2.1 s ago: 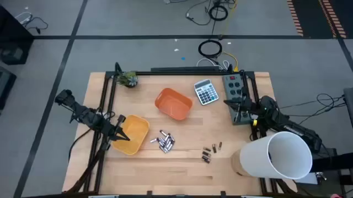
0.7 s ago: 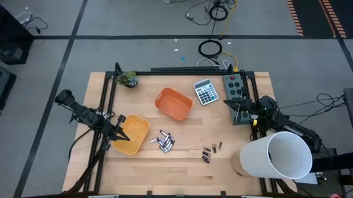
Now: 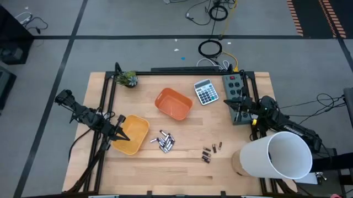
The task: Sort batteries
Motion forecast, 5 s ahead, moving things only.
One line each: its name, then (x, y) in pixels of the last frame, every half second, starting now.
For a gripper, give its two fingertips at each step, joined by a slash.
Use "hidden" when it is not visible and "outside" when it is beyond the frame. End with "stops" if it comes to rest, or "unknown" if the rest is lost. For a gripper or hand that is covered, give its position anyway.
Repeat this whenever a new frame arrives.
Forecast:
robot's left gripper: (130, 141)/(129, 141) (131, 138)/(131, 138) (132, 128)/(132, 129) (131, 116)/(131, 116) (133, 111)/(133, 112) (142, 111)/(143, 114) (148, 112)/(149, 116) stops
robot's right gripper: (224, 101)/(224, 101) (224, 101)/(224, 101) (224, 101)/(224, 101) (225, 98)/(225, 98) (221, 102)/(221, 102) (204, 107)/(204, 107) (197, 134)/(197, 133) (205, 150)/(201, 143) (208, 150)/(205, 144) (207, 151)/(204, 144) (205, 151)/(202, 144)

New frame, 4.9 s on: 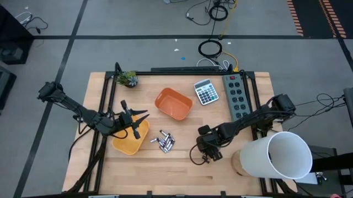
robot's left gripper: (148, 111)/(150, 114) (148, 111)/(150, 114) (148, 111)/(150, 114) (148, 111)/(150, 114) (148, 111)/(150, 114) (148, 114)/(150, 118) (152, 120)/(153, 124) (158, 119)/(160, 123) (159, 112)/(161, 116) stops
robot's right gripper: (205, 151)/(202, 145) (206, 151)/(203, 144) (207, 147)/(205, 144) (205, 144)/(205, 144) (191, 132)/(191, 132) (177, 107)/(177, 107) (179, 106)/(179, 101) (203, 136)/(200, 131) (217, 149)/(210, 145) (215, 150)/(211, 148) (206, 138)/(205, 137)

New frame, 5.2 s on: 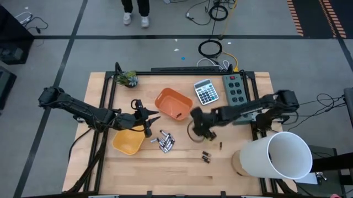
dark battery: hidden (181, 108) (169, 105) (166, 102) (170, 105) (173, 108) (176, 110) (180, 112) (183, 114) stops
dark battery: (221, 146) (221, 146) (221, 146) hidden hidden hidden hidden hidden (178, 102) (173, 109) (171, 111)
robot's left gripper: (159, 112)/(161, 117) (159, 114)/(161, 118) (159, 114)/(160, 118) (159, 112)/(161, 117) (159, 113)/(161, 117) (160, 113)/(161, 117) (160, 113)/(161, 118) (160, 114)/(161, 118) (160, 113)/(161, 118) (158, 120)/(159, 124) (155, 130)/(156, 136)
robot's right gripper: (194, 126)/(194, 126) (181, 108)/(181, 102) (204, 132)/(199, 126) (216, 141)/(210, 138) (219, 147)/(213, 144) (222, 147)/(216, 144) (218, 145)/(217, 145) (201, 131)/(201, 131) (180, 103)/(180, 102) (177, 104)/(177, 99) (183, 120)/(182, 114)

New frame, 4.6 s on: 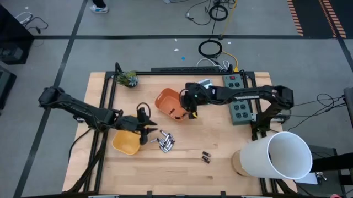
silver battery: (154, 140) hidden hidden hidden hidden hidden hidden (127, 140) (127, 141) (127, 141) hidden
silver battery: (163, 149) (163, 149) (163, 149) (163, 149) (162, 151) (160, 155) (157, 159) (155, 163) hidden hidden hidden
robot's left gripper: (157, 125)/(158, 130) (154, 134)/(155, 140) (154, 140)/(156, 145) (154, 137)/(155, 142) (154, 142)/(154, 143) (154, 138)/(155, 139) (133, 141)/(133, 142) (137, 145)/(138, 152) (152, 161)/(151, 169) (154, 161)/(152, 167) (152, 156)/(151, 158)
robot's right gripper: (180, 107)/(179, 101) (183, 120)/(182, 114) (182, 121)/(182, 116) (182, 124)/(182, 118) (182, 124)/(182, 119) (182, 125)/(182, 120) (183, 129)/(182, 124) stops

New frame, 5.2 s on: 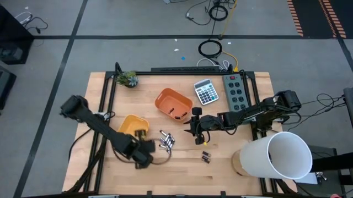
robot's left gripper: (147, 147)/(148, 149) (132, 130)/(135, 138) (158, 142)/(158, 150) (162, 144)/(161, 150) (162, 148)/(162, 148) (158, 147)/(158, 148) (154, 132)/(154, 134) (153, 117)/(154, 121) (146, 120)/(147, 124) (149, 121)/(148, 125) (152, 123)/(149, 126)

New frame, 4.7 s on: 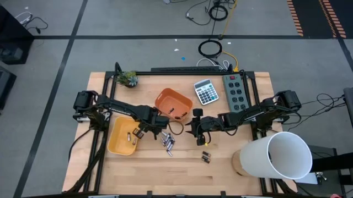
silver battery: (163, 140) (162, 139) (162, 139) (162, 139) hidden hidden (123, 135) stops
robot's left gripper: (149, 122)/(147, 126) (151, 123)/(148, 126) (150, 123)/(147, 126) (149, 128)/(149, 128) (131, 134)/(131, 135) (124, 130)/(124, 135) (147, 123)/(147, 129) (161, 128)/(161, 133) (166, 130)/(166, 135) (171, 125)/(171, 131) (172, 126)/(172, 131)
robot's right gripper: (185, 131)/(185, 125) (186, 132)/(185, 126) (186, 132)/(185, 126) (186, 132)/(185, 126) (186, 132)/(186, 127) (187, 137)/(187, 131) (186, 132)/(186, 127) (189, 135)/(189, 130) (197, 146)/(197, 140) (204, 153)/(204, 145) (204, 157)/(205, 149)

